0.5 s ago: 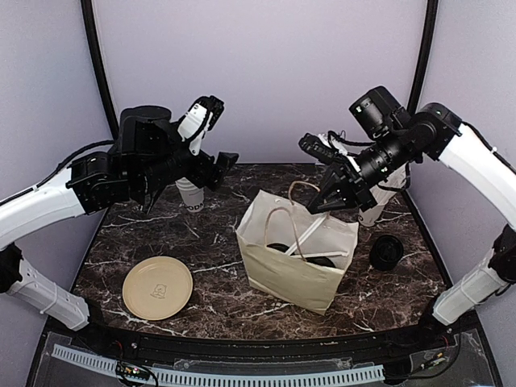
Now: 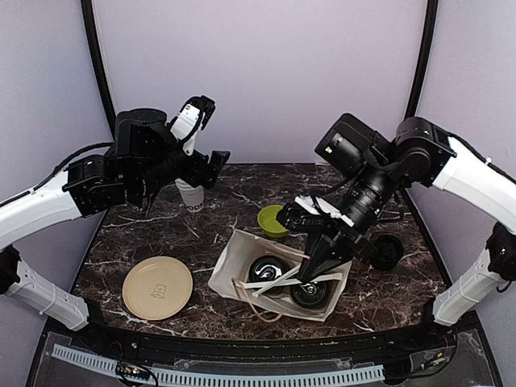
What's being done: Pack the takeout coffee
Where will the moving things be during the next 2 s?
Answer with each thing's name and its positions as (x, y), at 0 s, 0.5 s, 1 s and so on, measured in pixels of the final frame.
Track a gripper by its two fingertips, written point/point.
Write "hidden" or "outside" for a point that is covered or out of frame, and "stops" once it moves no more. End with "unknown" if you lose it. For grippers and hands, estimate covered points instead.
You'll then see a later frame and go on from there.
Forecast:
cream paper bag: (279, 277) (272, 296) (274, 293) (285, 274) (296, 255)
black-lidded coffee cup: (310, 291) (309, 300) (307, 302) hidden hidden
white wrapped straw: (279, 280) (280, 318) (287, 319) hidden hidden
white wrapped straw: (292, 281) (282, 293) (282, 297) hidden hidden
robot's right gripper: (303, 281)/(301, 280) (297, 308)/(295, 307) (303, 289)/(301, 288) (322, 203)/(321, 202) (345, 191)/(340, 169)

